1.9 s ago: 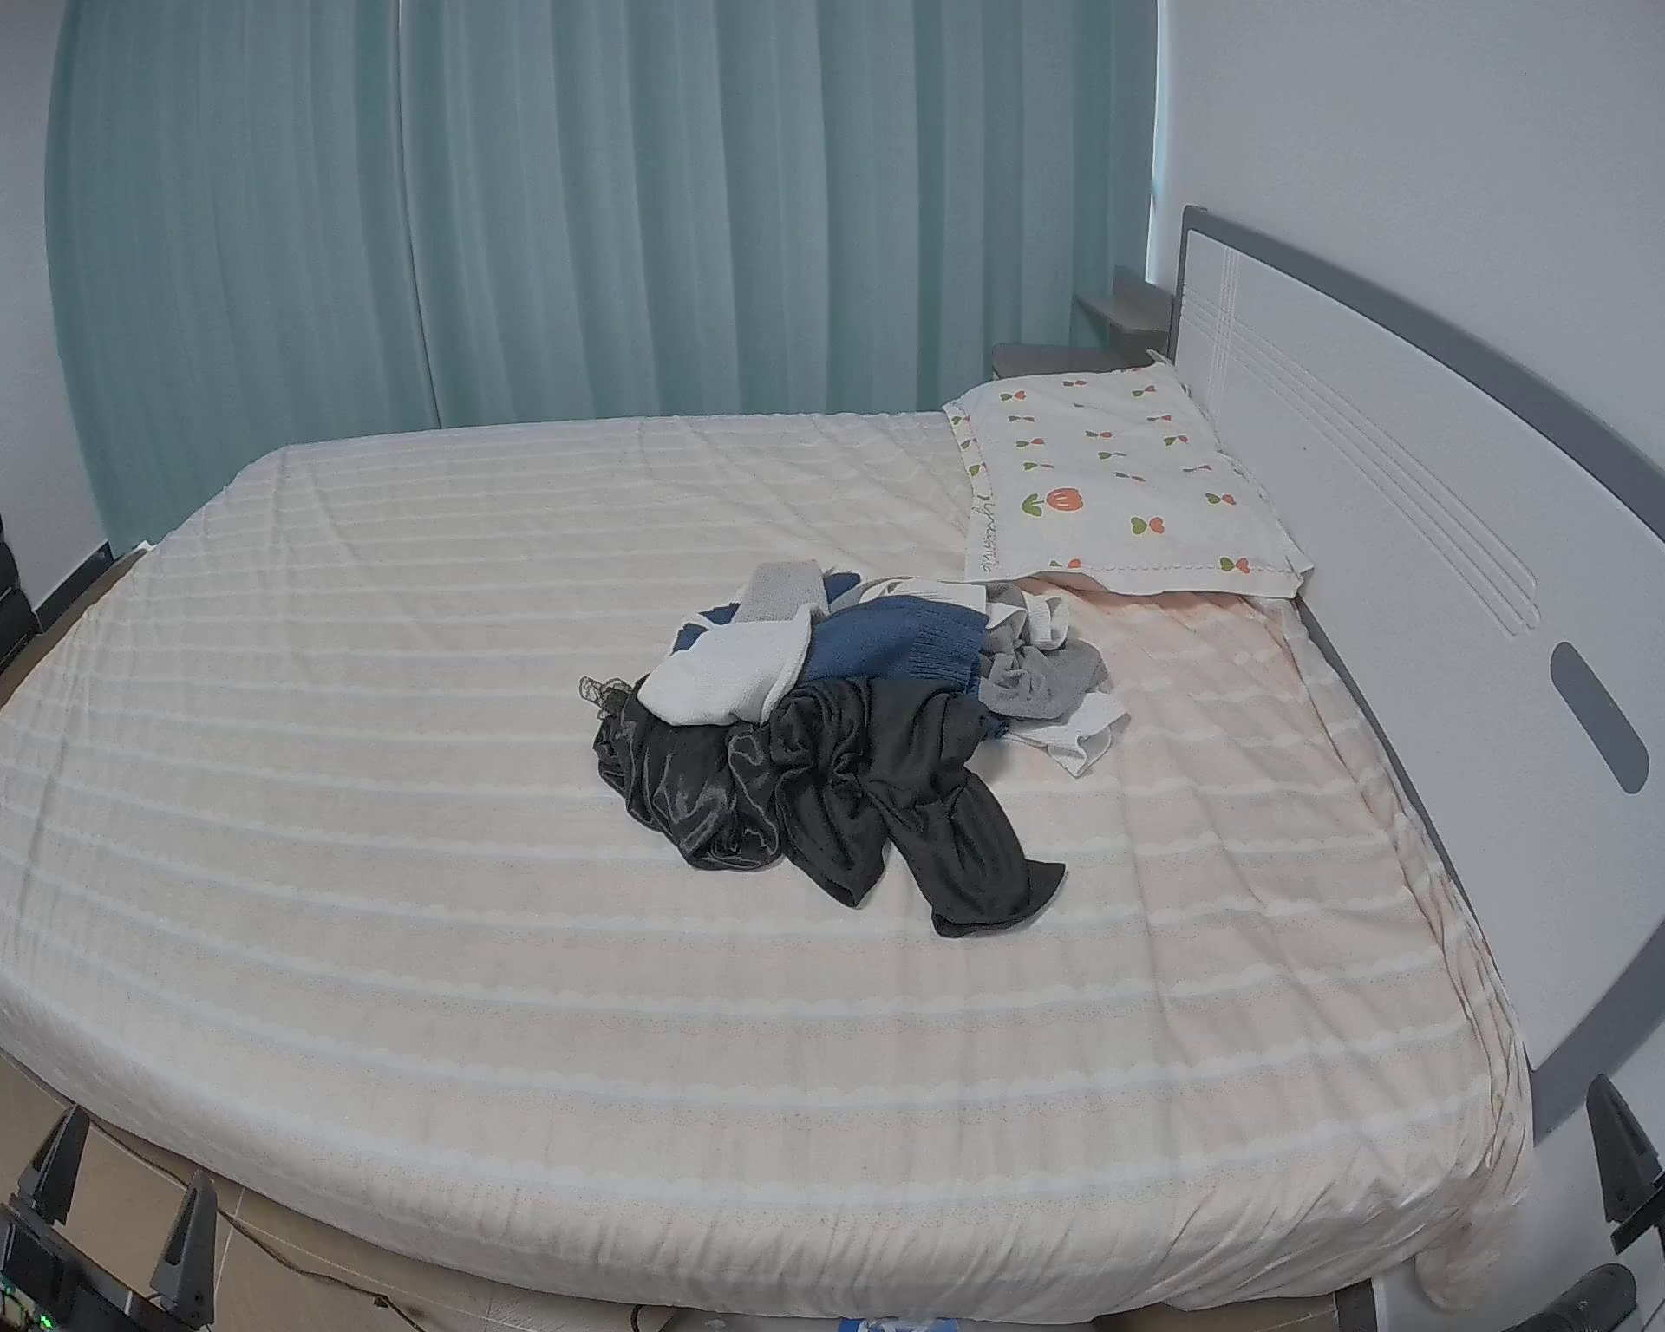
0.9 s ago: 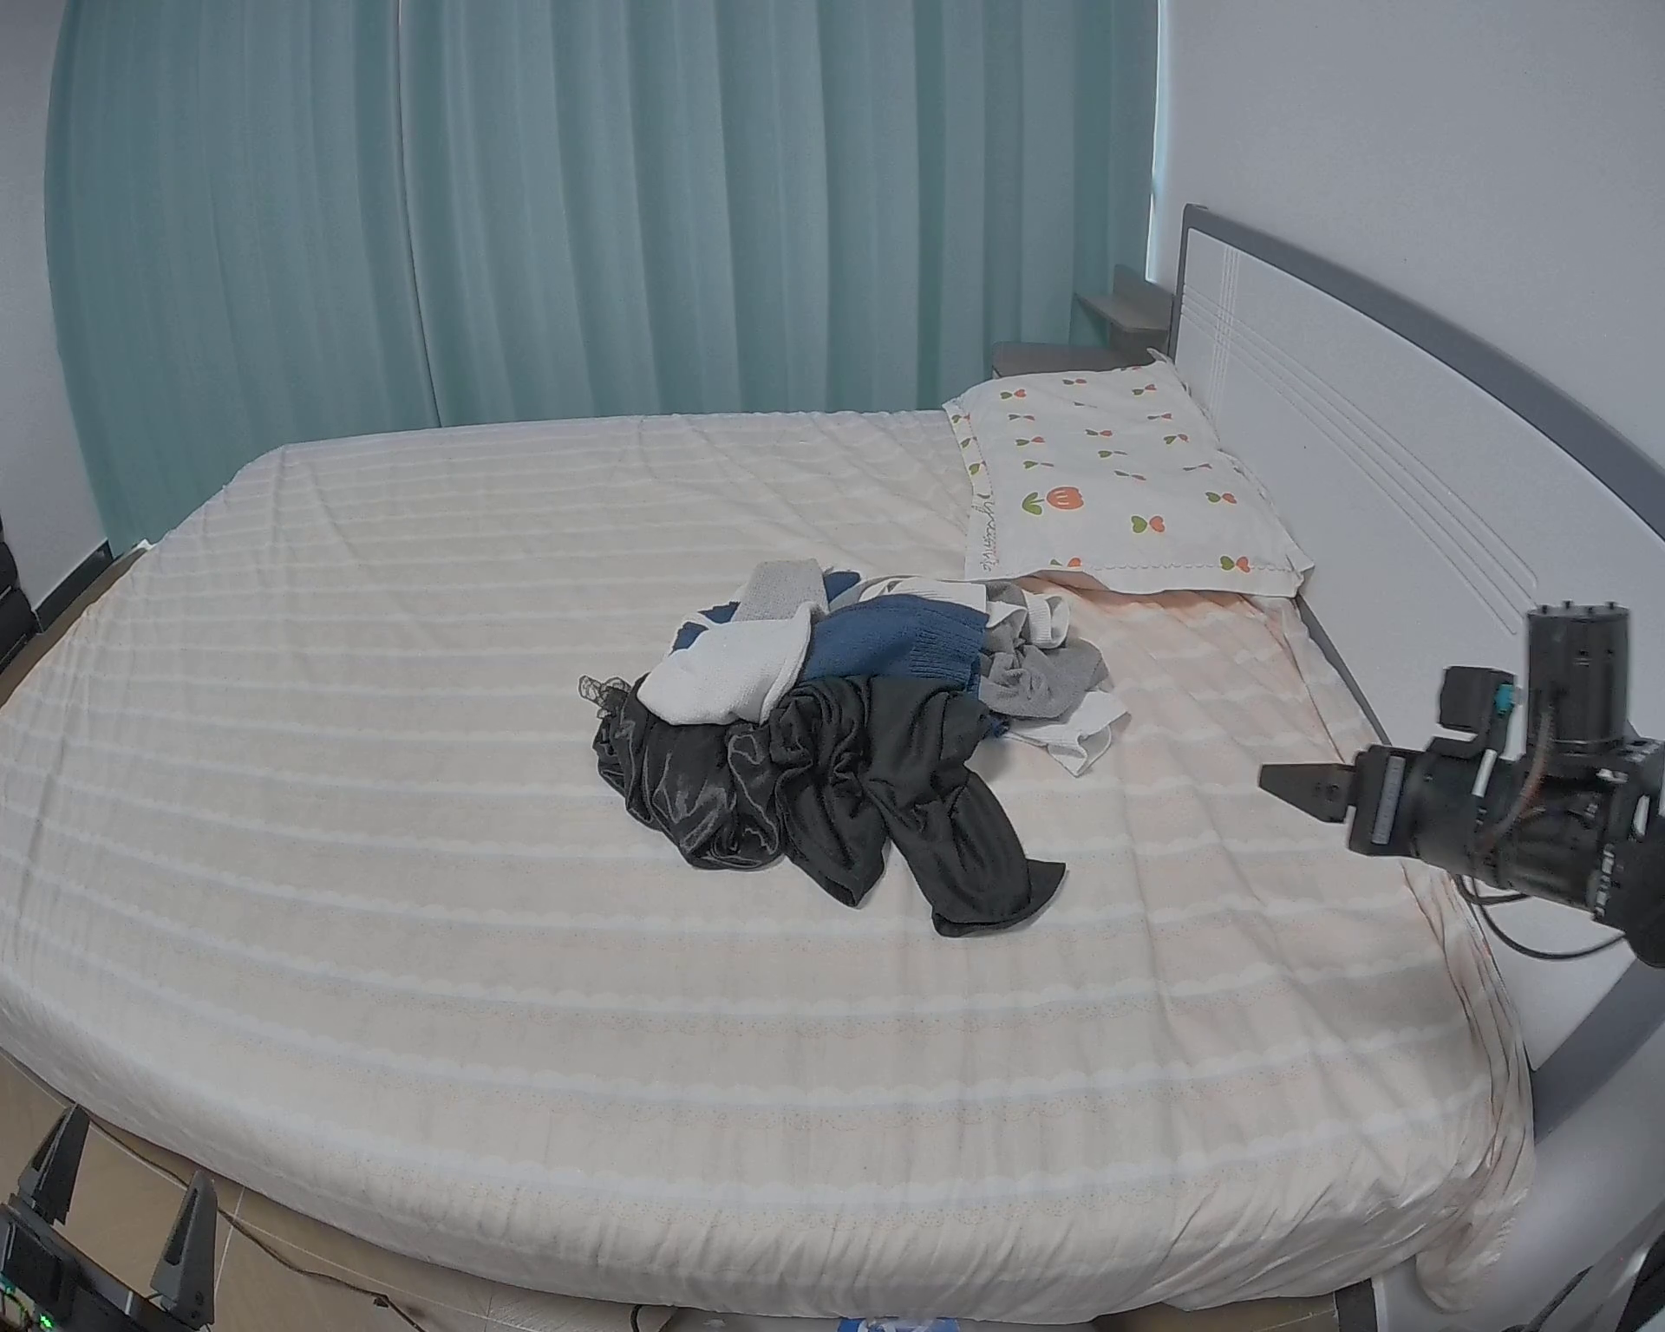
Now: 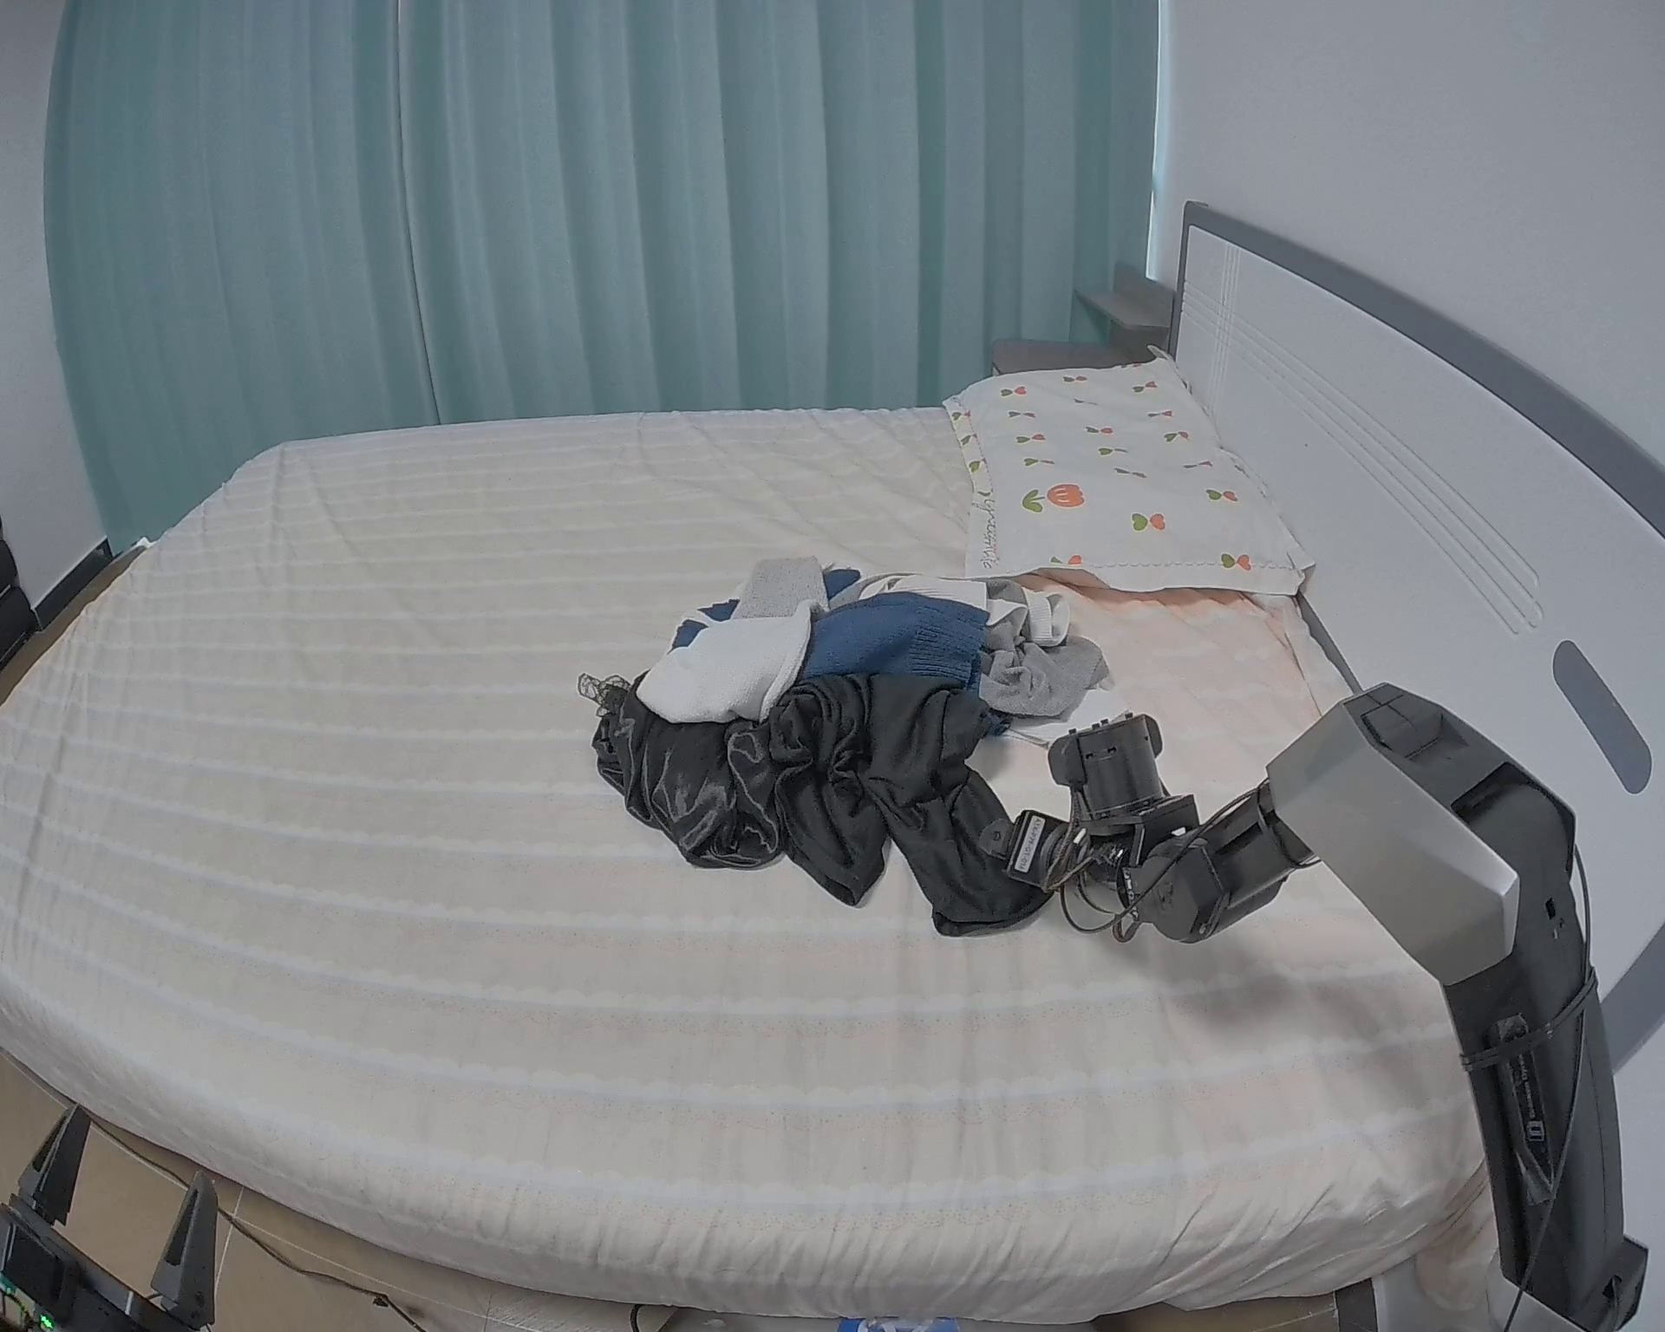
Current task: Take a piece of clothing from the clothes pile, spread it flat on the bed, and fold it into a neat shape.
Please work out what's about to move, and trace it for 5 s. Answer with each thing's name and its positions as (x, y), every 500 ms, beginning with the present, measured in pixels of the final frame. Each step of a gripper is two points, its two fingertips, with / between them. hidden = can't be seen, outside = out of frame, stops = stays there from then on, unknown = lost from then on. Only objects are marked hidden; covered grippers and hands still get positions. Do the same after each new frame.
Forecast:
black T-shirt: (905, 793) (905, 793) (913, 799) (931, 820) (950, 835) (963, 839) (968, 840) (968, 840) (968, 840) (964, 837) (952, 824)
robot's left gripper: (83, 1112)/(202, 1177) (83, 1112)/(201, 1176) (80, 1109)/(197, 1172) (21, 994)/(116, 1050) (219, 932)/(335, 962) (471, 914)/(591, 890) (709, 915)/(815, 870) (789, 930)/(888, 882) (817, 922)/(892, 883) (811, 914)/(817, 910) (744, 781)/(749, 774)
robot's right gripper: (993, 827)/(1090, 861) (974, 827)/(1047, 856) (1031, 879)/(1036, 882) (1107, 914)/(1113, 918) (1169, 916)/(1175, 921) (1182, 913)/(1187, 918) (1188, 895)/(1193, 901) (1186, 885)/(1191, 890) (1180, 886)/(1185, 892) (1176, 879)/(1181, 885) (1171, 747)/(1176, 754)

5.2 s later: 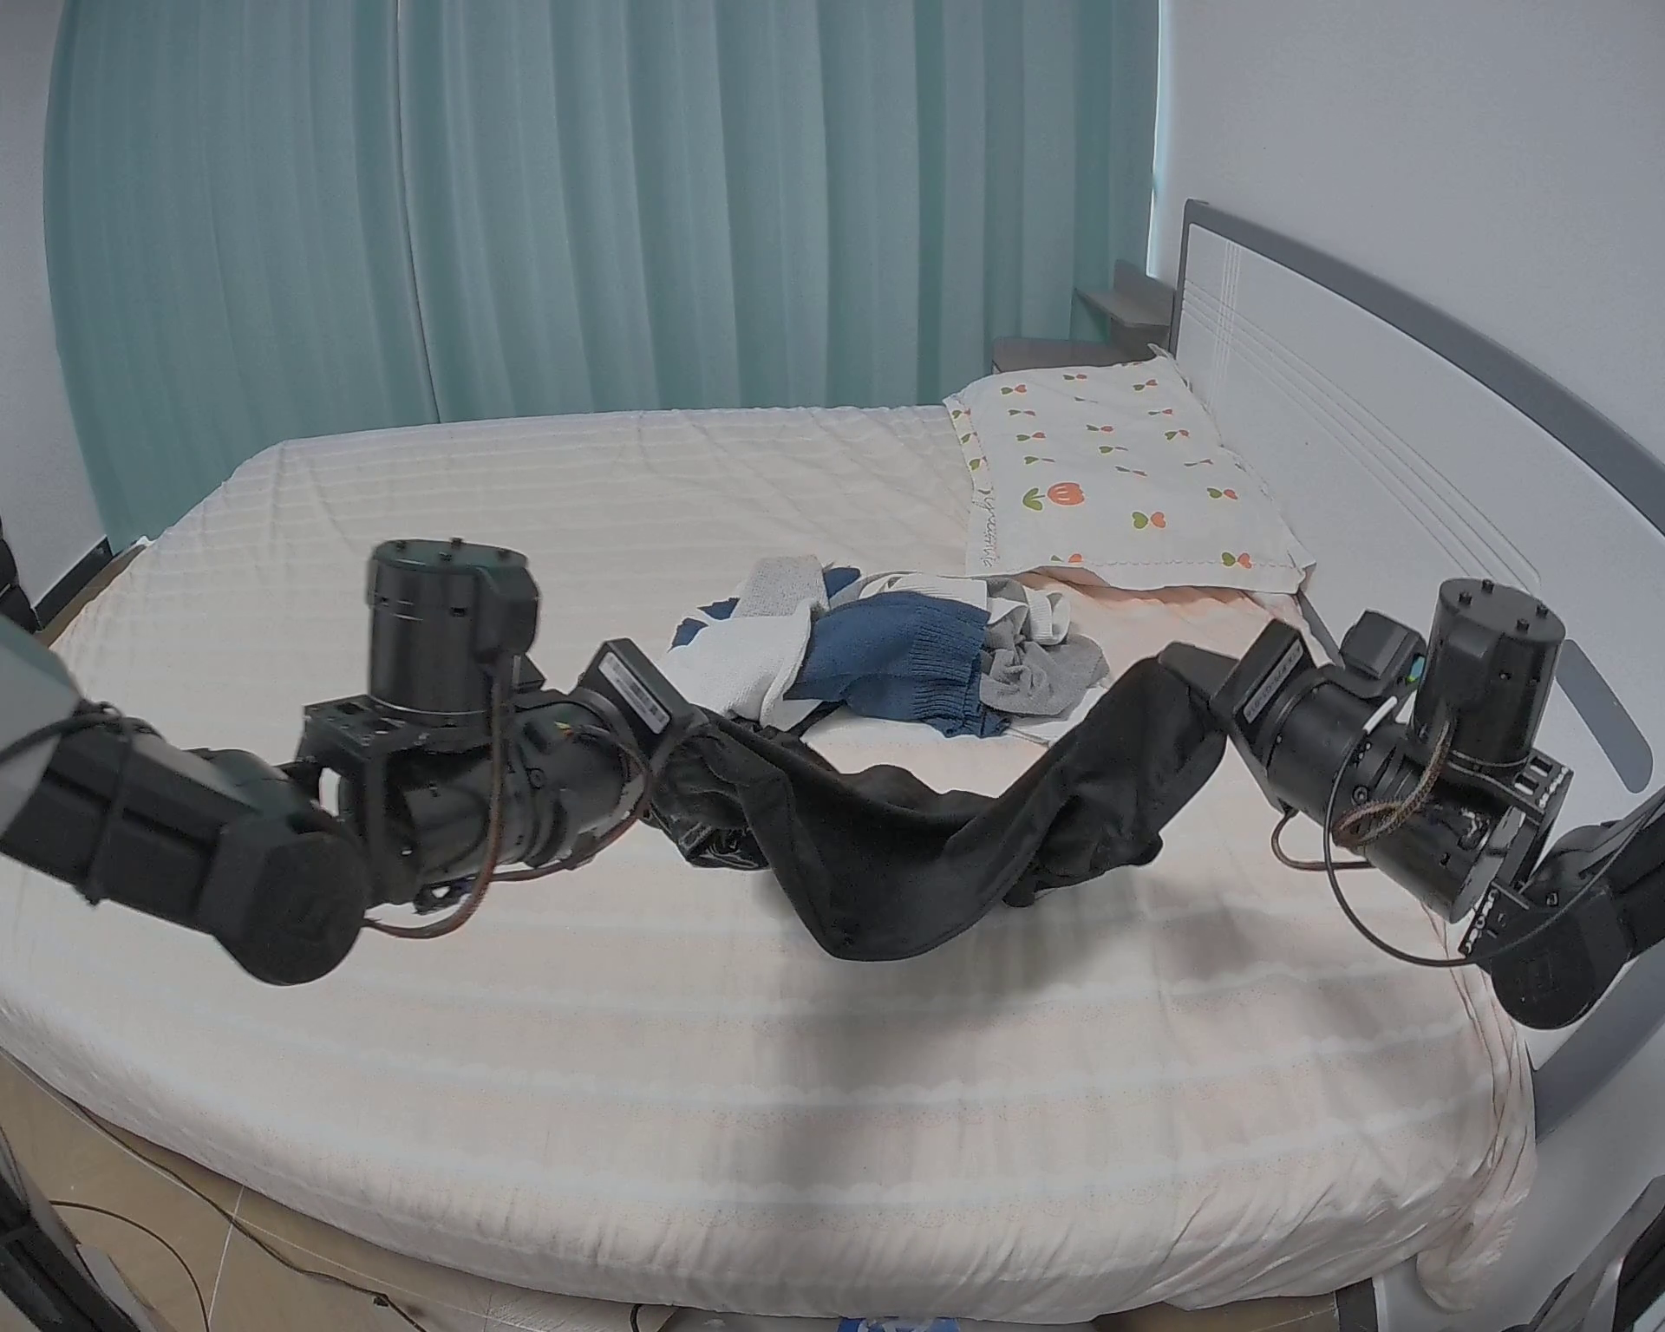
black T-shirt: (944, 817) (903, 869) (901, 891) (901, 905) (902, 914) (905, 914) (901, 901) (905, 886) (916, 873) stops
robot's left gripper: (696, 726)/(701, 719) (609, 755)/(614, 747) (603, 829)/(608, 822) (583, 853)/(589, 846) (569, 868)/(574, 861) (565, 887)/(571, 880) (547, 857)/(552, 850) (538, 830)/(543, 823) (508, 790)/(512, 782) (490, 773)/(495, 765) (483, 766)/(487, 757)
robot's right gripper: (1176, 643)/(1180, 650) (1175, 657)/(1180, 663) (1181, 690)/(1186, 696) (1199, 690)/(1203, 696) (1218, 693)/(1222, 699) (1222, 703)/(1227, 709) (1220, 689)/(1224, 695) (1224, 671)/(1228, 677) (1231, 632)/(1235, 639) (1224, 592)/(1228, 599) (1210, 599)/(1214, 606)

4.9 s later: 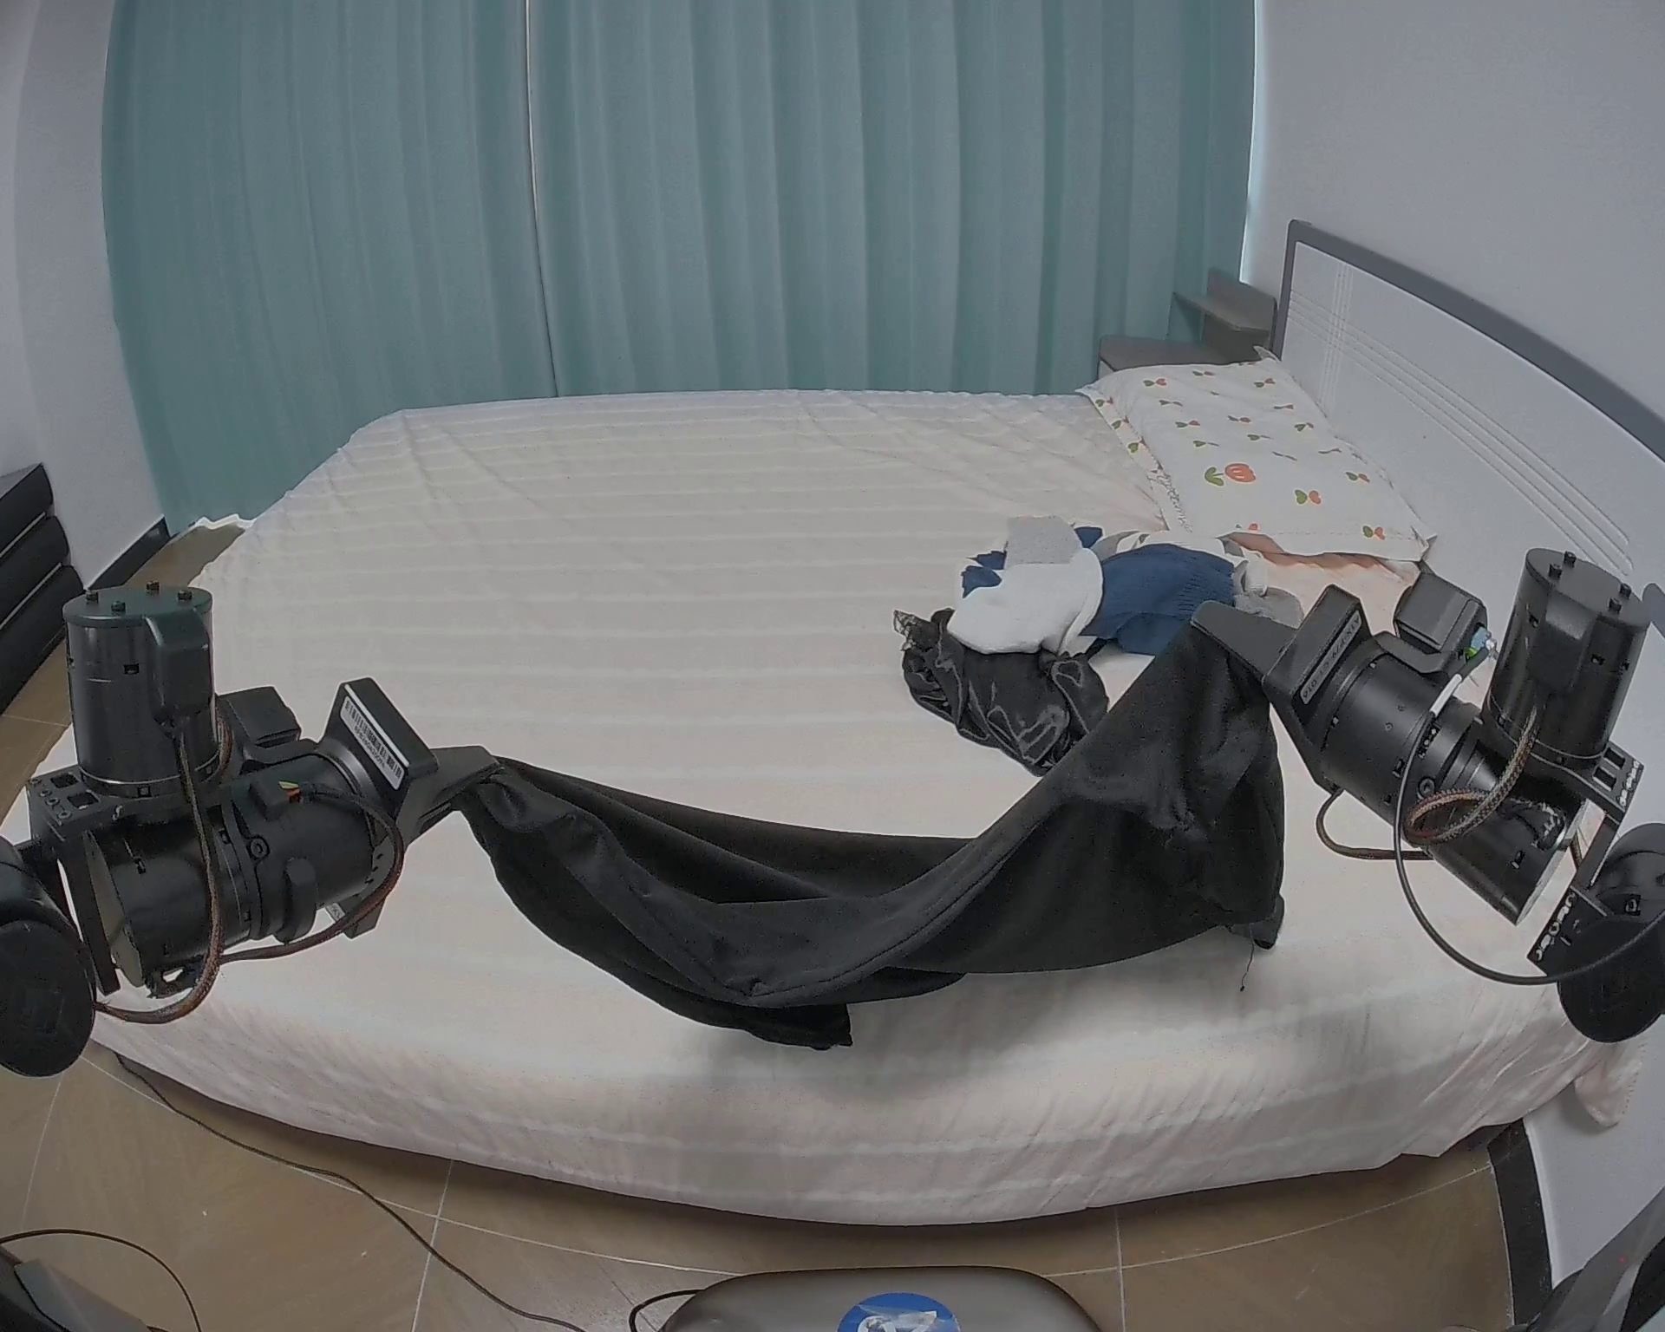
black T-shirt: (911, 869) (903, 879) (900, 892) (898, 913) (900, 916) (945, 842) (984, 768) (973, 771) (959, 805) (945, 839) (938, 877)
robot's left gripper: (486, 768)/(490, 760) (475, 761)/(479, 752) (474, 761)/(478, 752) (478, 778)/(482, 769) (483, 841)/(488, 832) (444, 660)/(447, 648) (480, 552)/(484, 540) (523, 588)/(527, 578) (563, 577)/(566, 567) (594, 604)/(597, 596) (601, 626)/(605, 619)
robot's right gripper: (1211, 602)/(1215, 609) (1201, 599)/(1205, 605) (1199, 602)/(1203, 609) (1208, 633)/(1212, 639) (1278, 696)/(1282, 702) (1479, 389)/(1479, 399) (1400, 219)/(1403, 229) (1295, 270)/(1298, 278) (1254, 276)/(1258, 283) (1189, 300)/(1193, 306) (1152, 395)/(1156, 401)

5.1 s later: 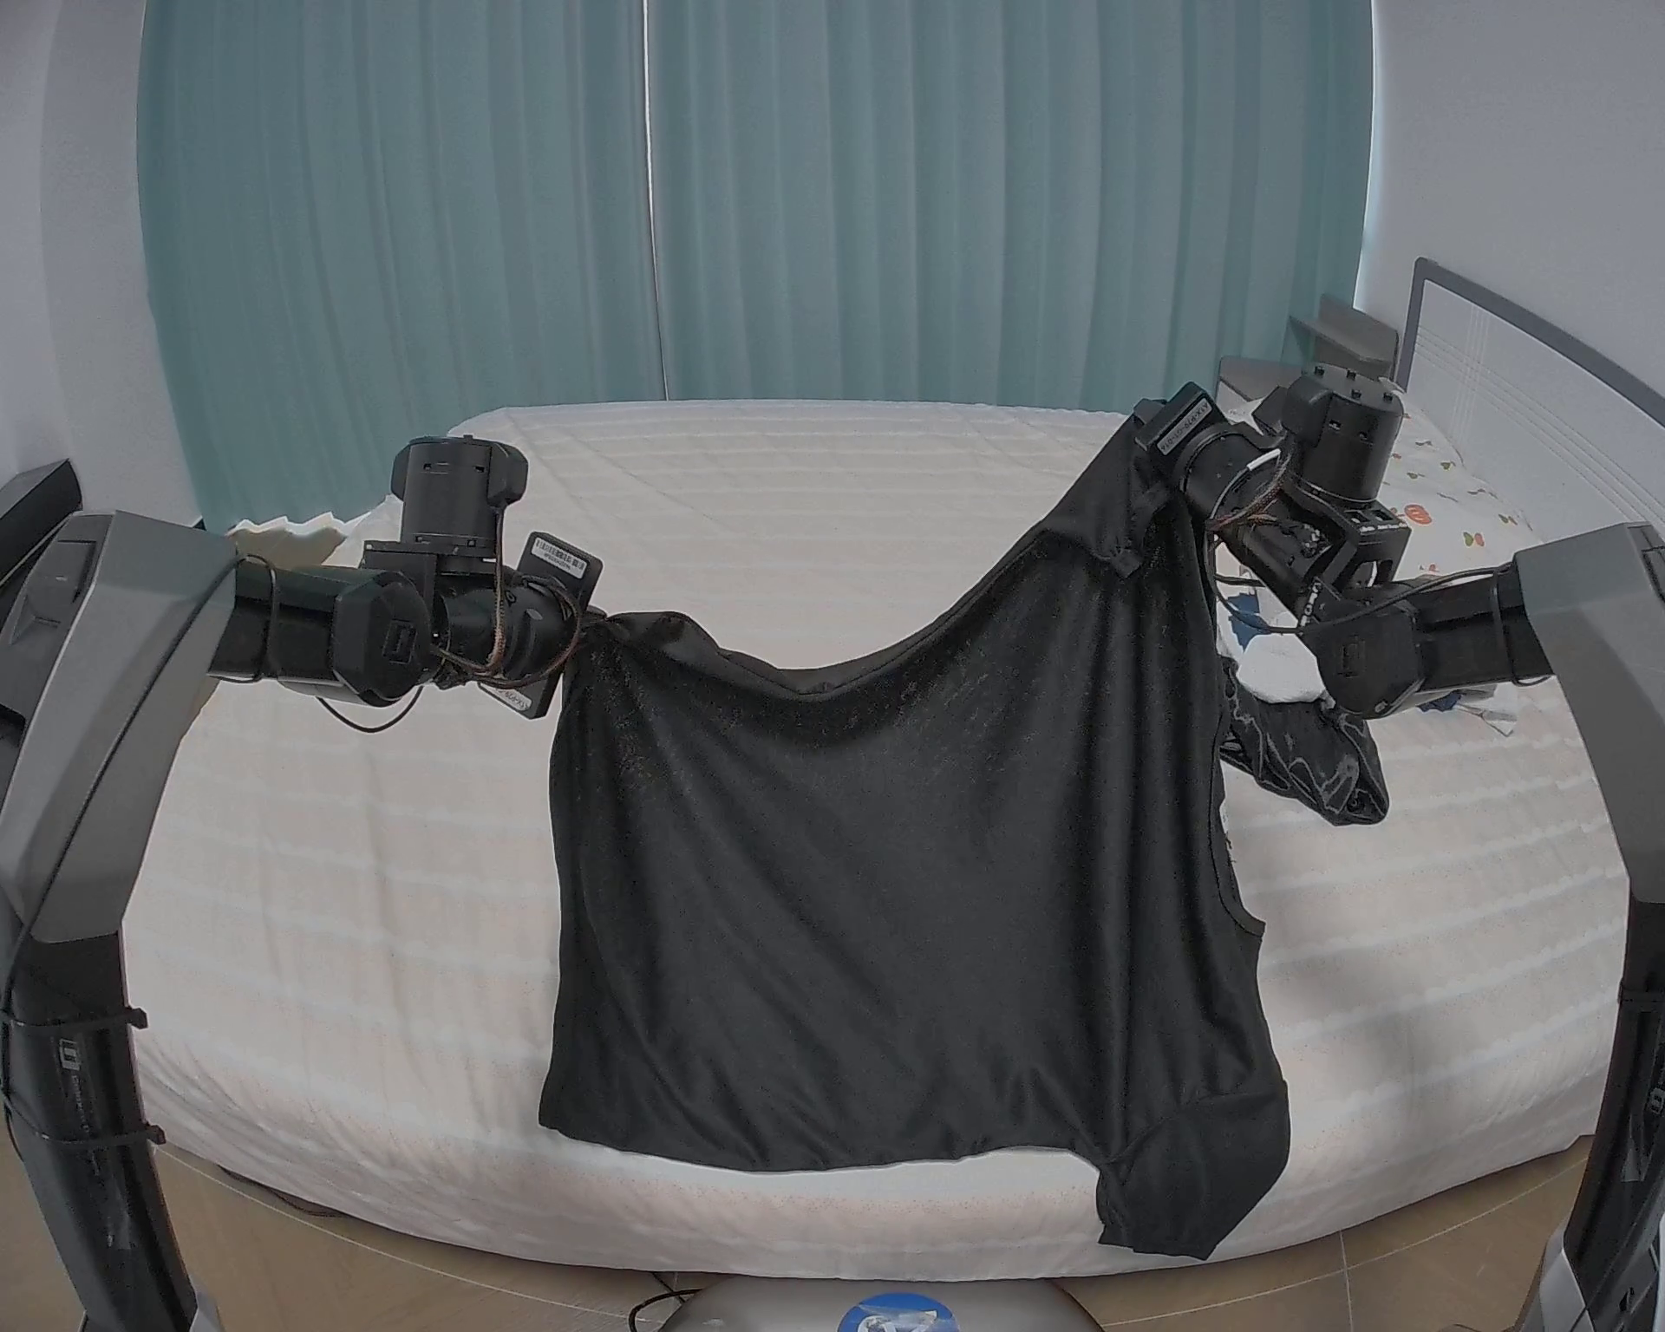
black T-shirt: (937, 885) (942, 957) (937, 968) (937, 968) (937, 1002) stops
robot's left gripper: (601, 627)/(604, 620) (594, 699)/(628, 600) (563, 764)/(601, 661) (555, 860)/(610, 756) (546, 866)/(604, 756) (567, 824)/(623, 719) (599, 816)/(651, 721) (600, 838)/(655, 751) (611, 796)/(615, 791) (575, 773)/(578, 768) (569, 774)/(571, 768)
robot's right gripper: (1149, 400)/(1153, 406) (1078, 466)/(1146, 526) (1104, 642)/(1183, 692) (1172, 739)/(1249, 790) (1190, 759)/(1266, 812) (1180, 769)/(1254, 823) (1181, 785)/(1255, 840) (1173, 787)/(1248, 841) (1152, 783)/(1229, 833) (1138, 757)/(1219, 794) (1122, 744)/(1200, 781)

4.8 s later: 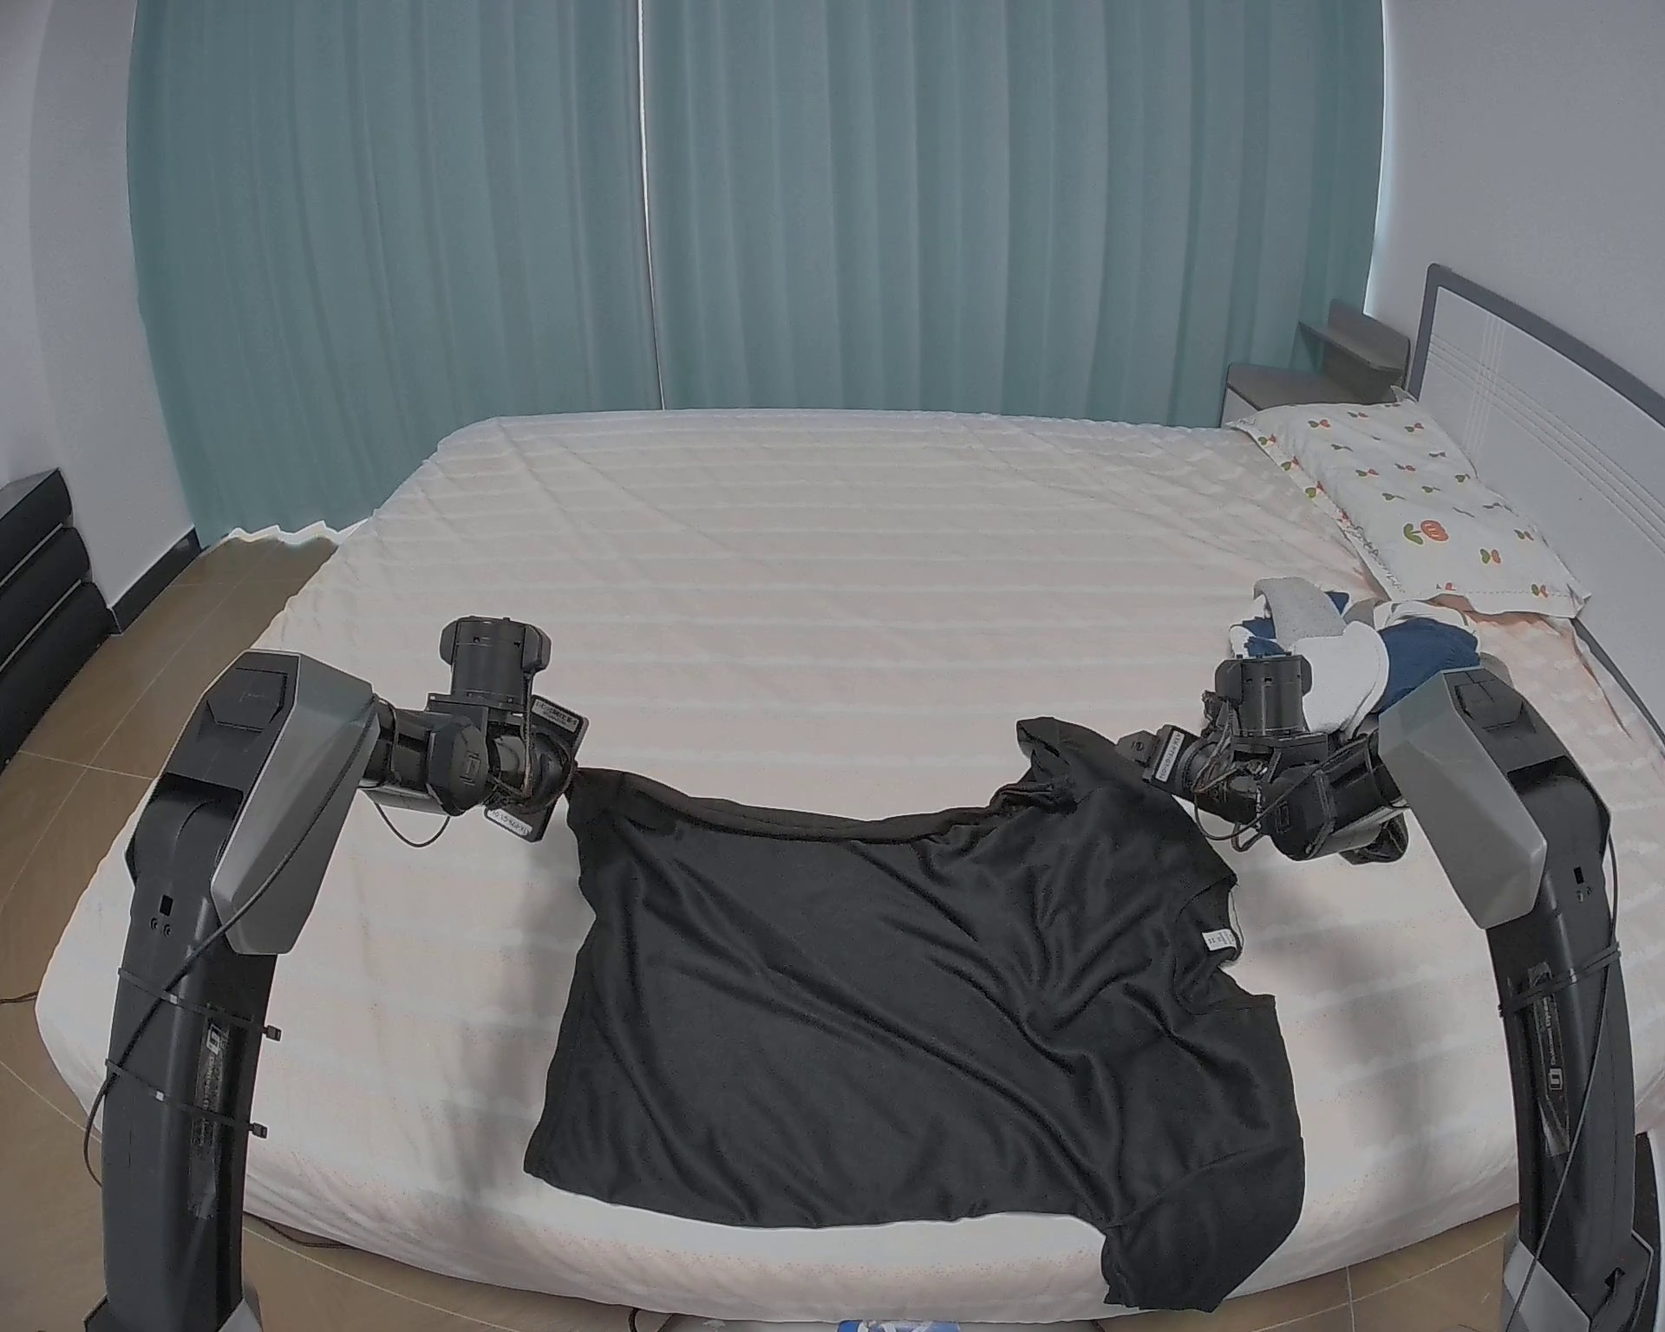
black T-shirt: (934, 1009) (934, 1009) (931, 994) (929, 970) (931, 991) (931, 991) (931, 991) (931, 991) (929, 973) (926, 944) (926, 944)
robot's left gripper: (571, 772)/(573, 766) (568, 776)/(570, 771) (554, 762)/(556, 756) (538, 731)/(541, 726) (541, 803)/(585, 726) (527, 821)/(577, 733) (517, 909)/(570, 812) (525, 1022)/(587, 919) (529, 1065)/(601, 968) (521, 1093)/(615, 1023) (537, 1094)/(637, 1037)
robot's right gripper: (1127, 737)/(1206, 774) (1141, 767)/(1174, 783) (1182, 708)/(1185, 711) (1192, 666)/(1195, 669) (1159, 702)/(1199, 733) (1168, 737)/(1239, 788) (1210, 807)/(1285, 862) (1251, 894)/(1313, 965) (1250, 963)/(1309, 1034) (1244, 978)/(1305, 1047) (1243, 980)/(1303, 1048)

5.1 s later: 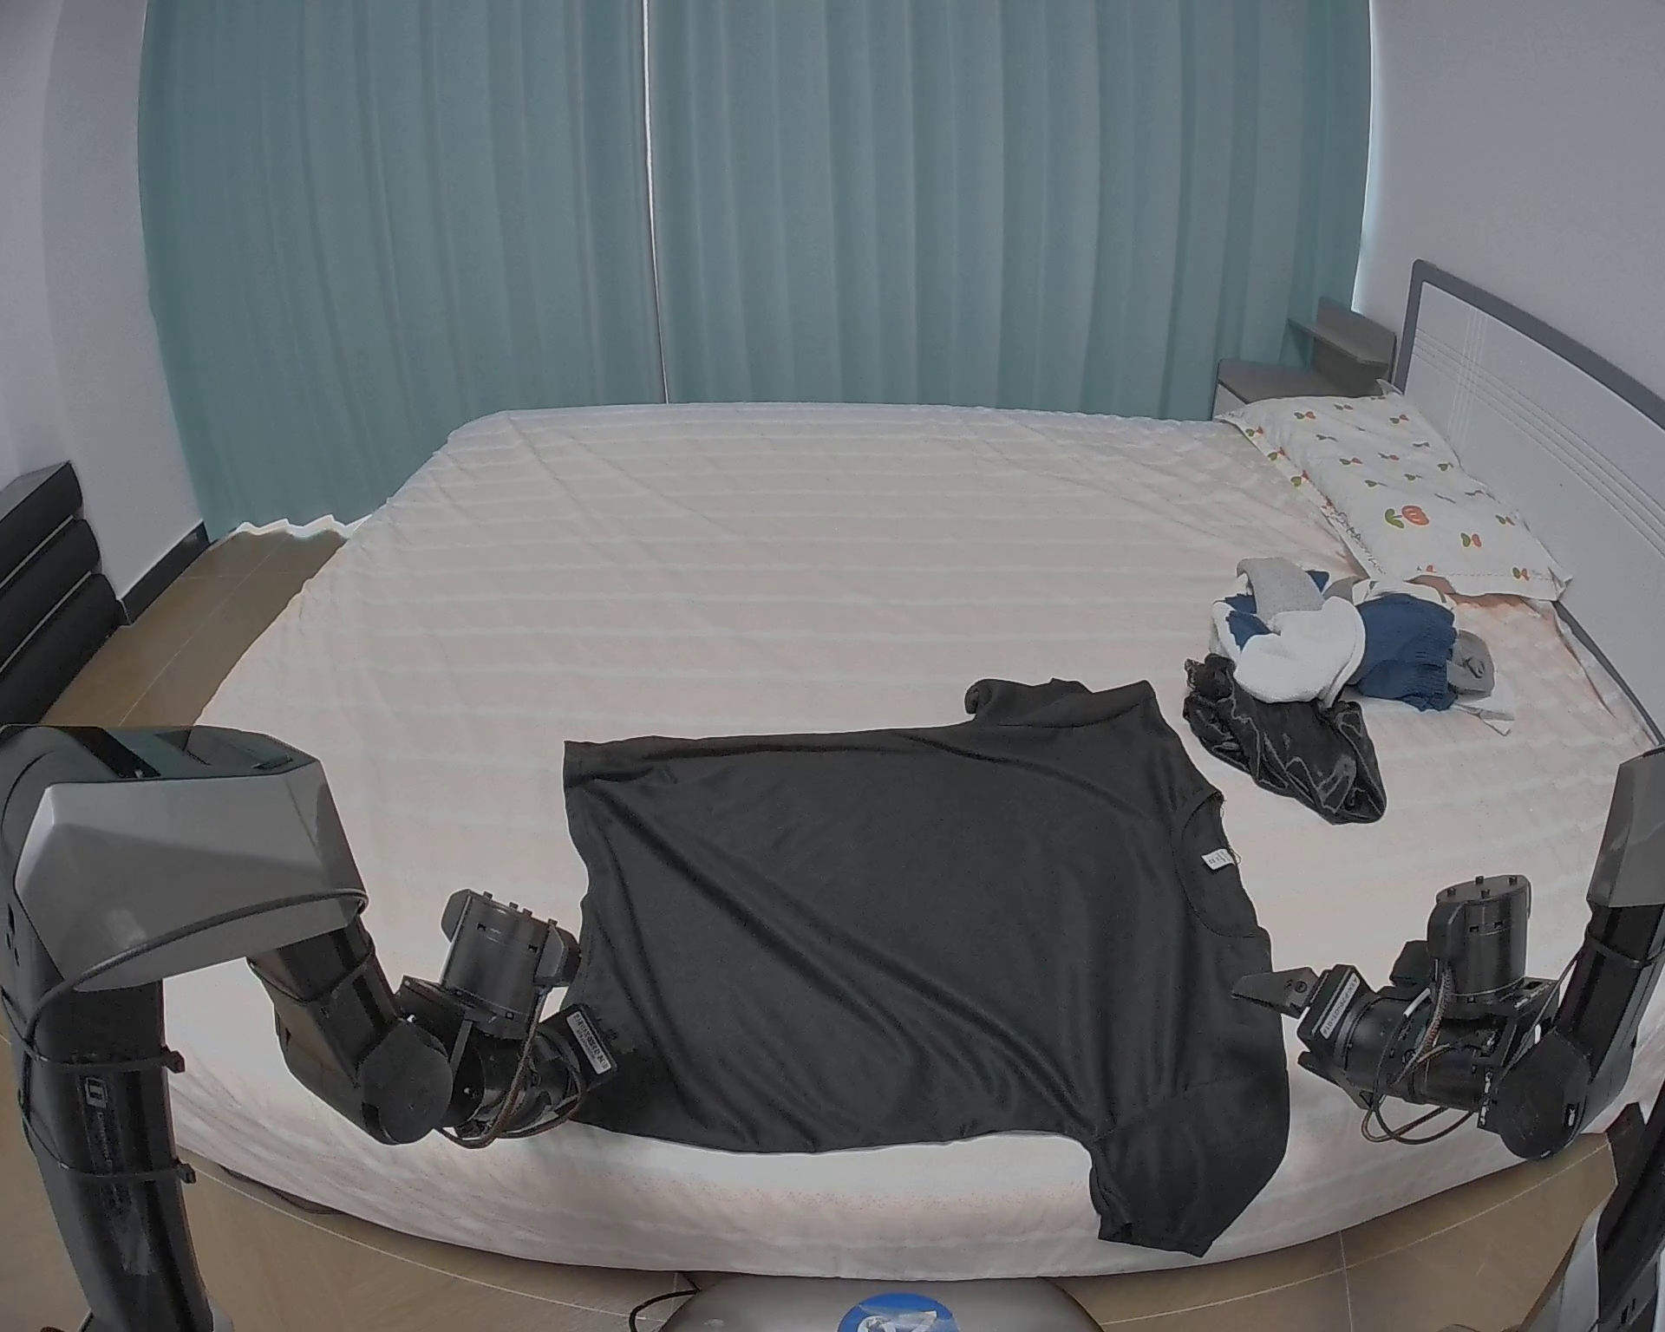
black T-shirt: (926, 944) (924, 944) (913, 947) (913, 947) (913, 934) (911, 922) (908, 918) (908, 920) (911, 931) (908, 957) (900, 973)
robot's left gripper: (544, 1089)/(629, 1042) (526, 1091)/(532, 1089) (466, 1113)/(472, 1111) (461, 1111)/(467, 1109) (465, 1096)/(471, 1094) (476, 1059)/(481, 1055) (484, 1062)/(489, 1059) (484, 1064)/(489, 1061) (478, 1072)/(484, 1069) (443, 1147)/(449, 1145) (438, 1140)/(447, 1138)
robot's right gripper: (1243, 980)/(1304, 1048) (1245, 986)/(1308, 1051) (1248, 1049)/(1324, 1091) (1229, 1038)/(1298, 1075) (1260, 1044)/(1264, 1047) (1261, 970)/(1267, 975) (1240, 961)/(1302, 1008) (1197, 1052)/(1266, 1083) (1266, 1110)/(1270, 1110) (1288, 1169)/(1292, 1169) (1282, 1176)/(1289, 1176)

